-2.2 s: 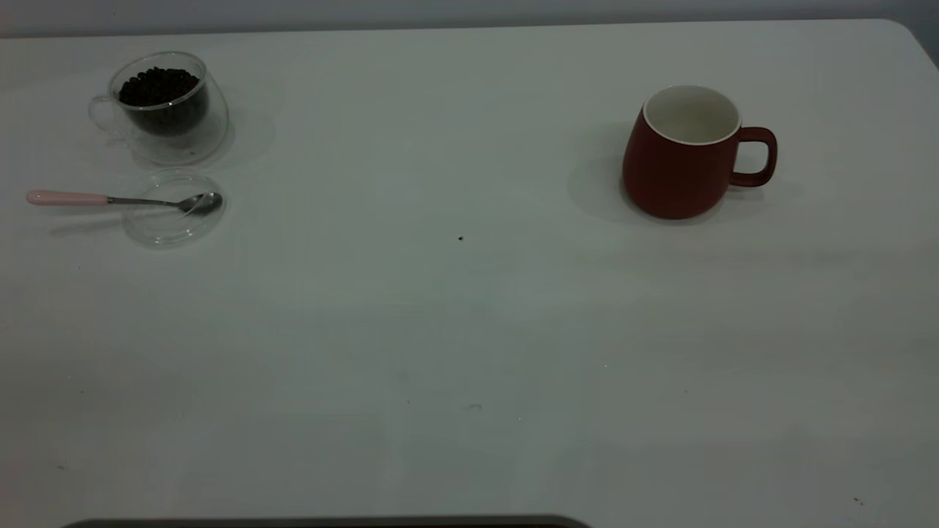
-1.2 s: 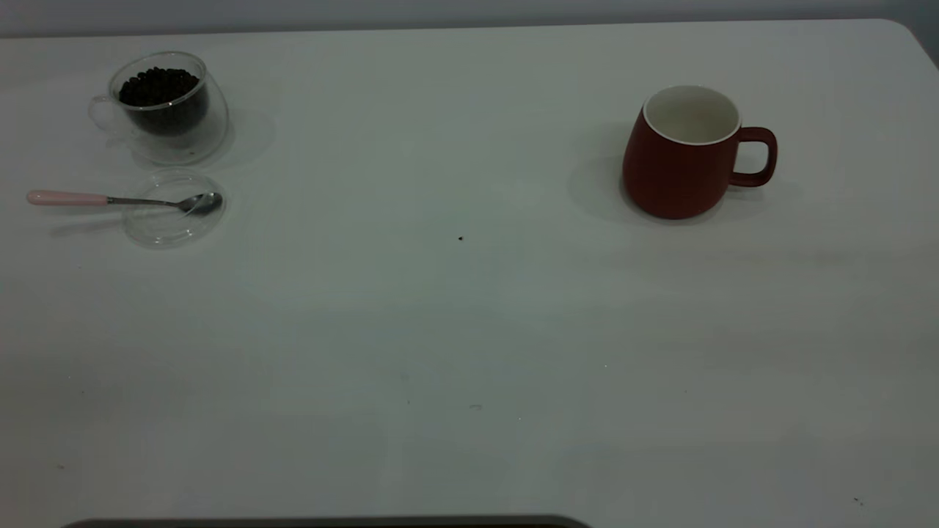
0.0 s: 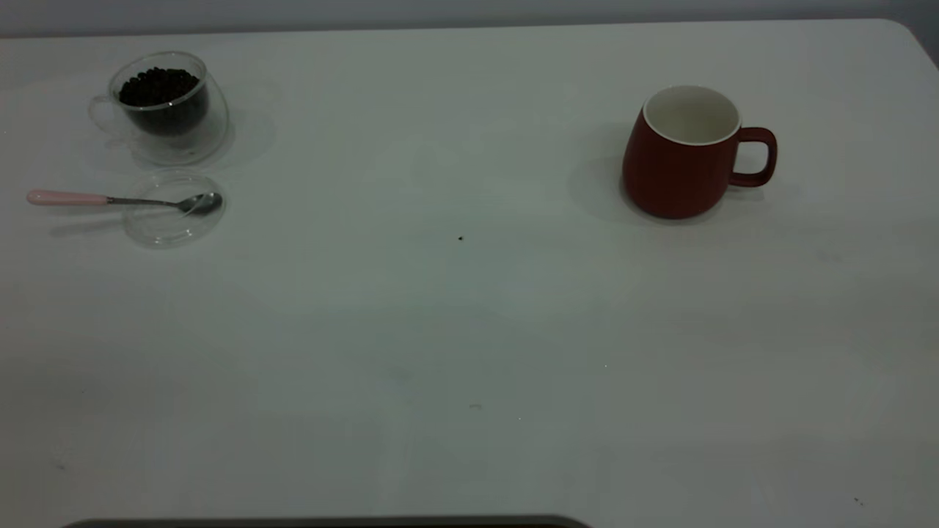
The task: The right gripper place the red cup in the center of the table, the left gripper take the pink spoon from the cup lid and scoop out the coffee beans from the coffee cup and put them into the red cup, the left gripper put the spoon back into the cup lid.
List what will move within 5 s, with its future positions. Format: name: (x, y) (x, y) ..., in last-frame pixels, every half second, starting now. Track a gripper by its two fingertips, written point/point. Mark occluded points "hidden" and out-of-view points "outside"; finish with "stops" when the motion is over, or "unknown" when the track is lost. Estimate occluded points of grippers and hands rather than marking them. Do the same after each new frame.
red cup: (691, 153) (691, 153) (691, 153) (691, 153) (691, 152) (687, 152) (658, 151) (562, 160) (511, 161) stops
robot's right gripper: outside outside outside (908, 140)/outside (803, 165)/(822, 109) (772, 172)/(787, 117) (715, 166)/(726, 111) (605, 177)/(620, 121) (507, 169)/(529, 112) (579, 20)/outside outside

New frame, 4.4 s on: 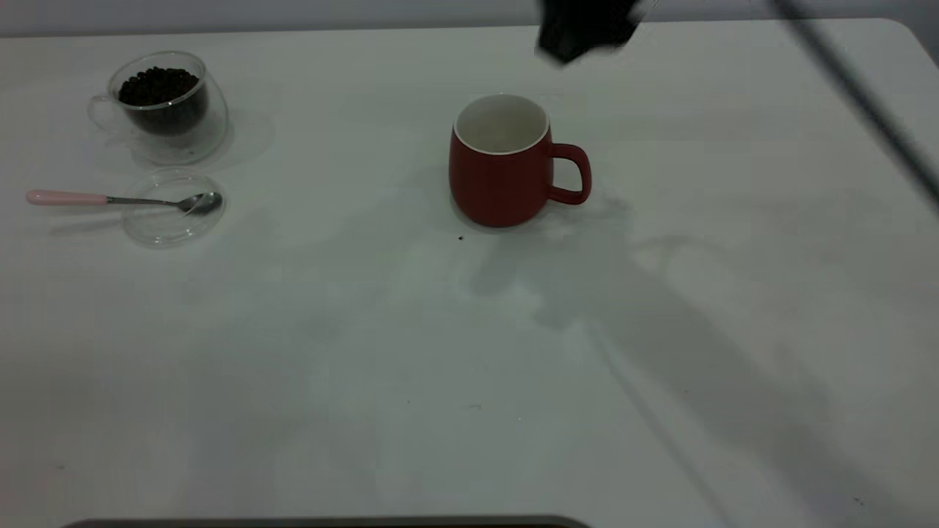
robot's right gripper: (559, 51)/outside outside outside outside outside outside outside stops

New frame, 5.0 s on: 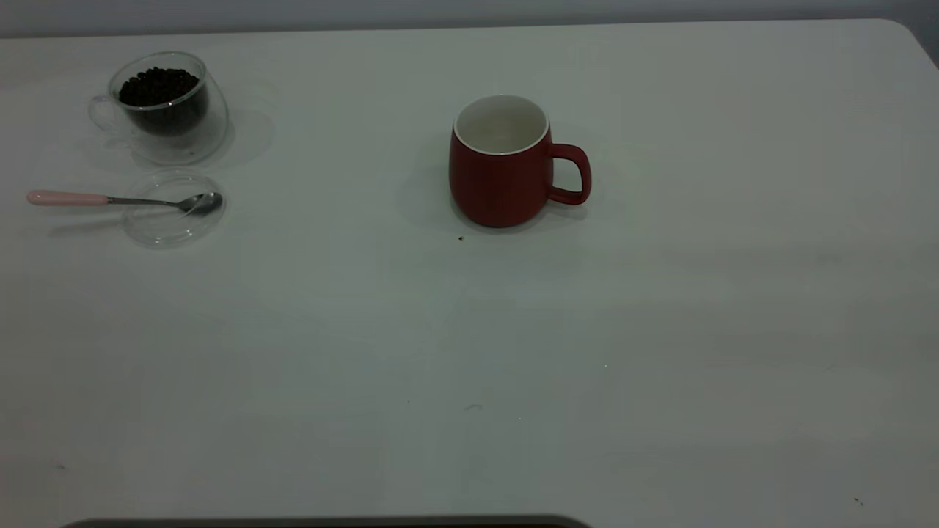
pink-handled spoon: (125, 201) (125, 201) (125, 201) (125, 201) (125, 201) (125, 201) (125, 201) (125, 201) (134, 199) (140, 195) (146, 190)
clear glass cup lid: (173, 210) (173, 210) (173, 210) (173, 210) (173, 210) (173, 210) (173, 210) (173, 210) (182, 208) (189, 207) (195, 206)
robot's left gripper: outside outside outside outside outside outside (3, 221)/(25, 187) (63, 231)/(81, 200) (102, 221)/(118, 191) (112, 195)/(119, 177) (117, 176)/(119, 168)

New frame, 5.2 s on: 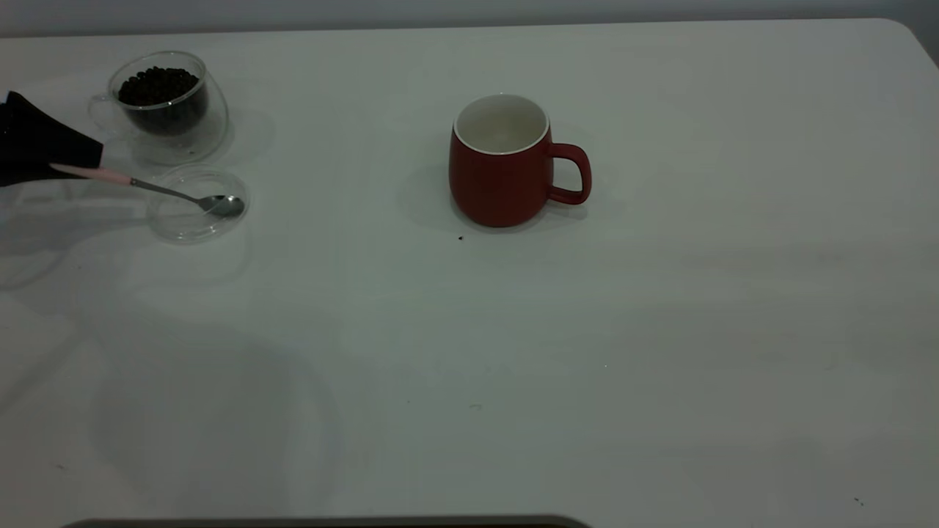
pink-handled spoon: (148, 188) (142, 190) (136, 192) (96, 135) (76, 81) (61, 42) (68, 58) (79, 73) (73, 81) (84, 89) (80, 86)
robot's left gripper: (115, 185)/(117, 177) (113, 194)/(115, 186) (105, 196)/(106, 189) (61, 140)/(63, 133) (50, 37)/(53, 30) (11, 17)/(16, 13) (39, 48)/(45, 45) (52, 64)/(56, 59) (42, 80)/(45, 73) (57, 92)/(60, 85) (66, 104)/(67, 96)

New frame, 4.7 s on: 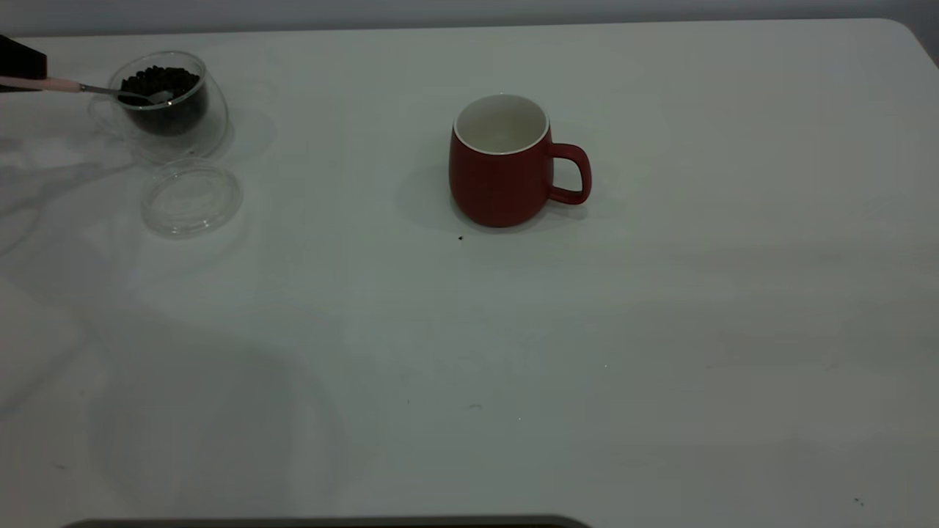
pink-handled spoon: (85, 89) (76, 84) (73, 84) (76, 88) (71, 72) (78, 68) (172, 51) (284, 47) (356, 62) (398, 81) (427, 96)
robot's left gripper: (61, 97)/(62, 89) (57, 102)/(58, 93) (37, 104)/(37, 95) (43, 107)/(42, 98) (35, 89)/(35, 80) (37, 89)/(37, 79) (137, 65)/(137, 55) (252, 58)/(253, 48) (327, 68)/(328, 58) (383, 83)/(385, 74) (396, 92)/(400, 87)

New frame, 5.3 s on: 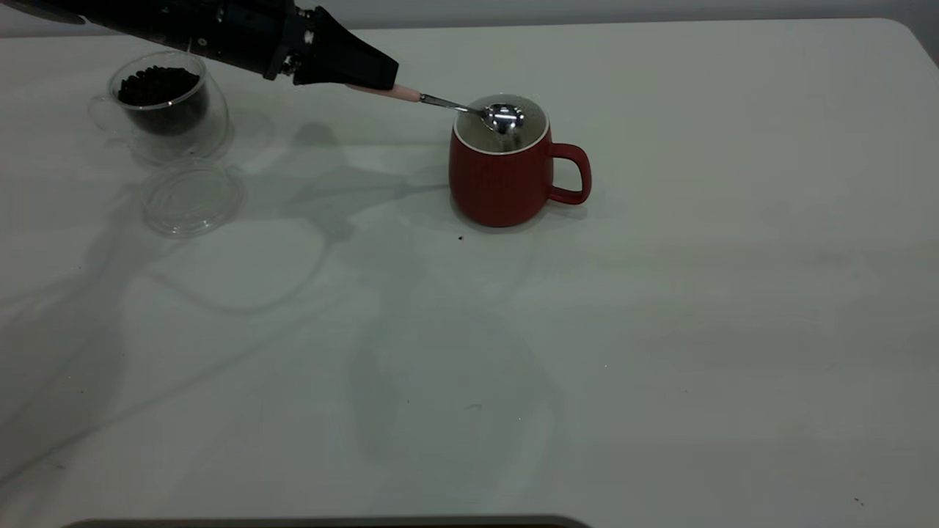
pink-handled spoon: (434, 103) (406, 57) (265, 40) (150, 98) (70, 161) (88, 187) (119, 192) (137, 195) (147, 200) (155, 205) (155, 205)
robot's left gripper: (408, 93)/(411, 93) (369, 48)/(372, 44) (227, 34)/(230, 25) (46, 105)/(47, 94) (24, 186)/(26, 175) (37, 201)/(39, 191) (87, 201)/(89, 193) (115, 204)/(118, 197) (116, 207)/(121, 195) (111, 218)/(124, 190) (73, 134)/(93, 108)

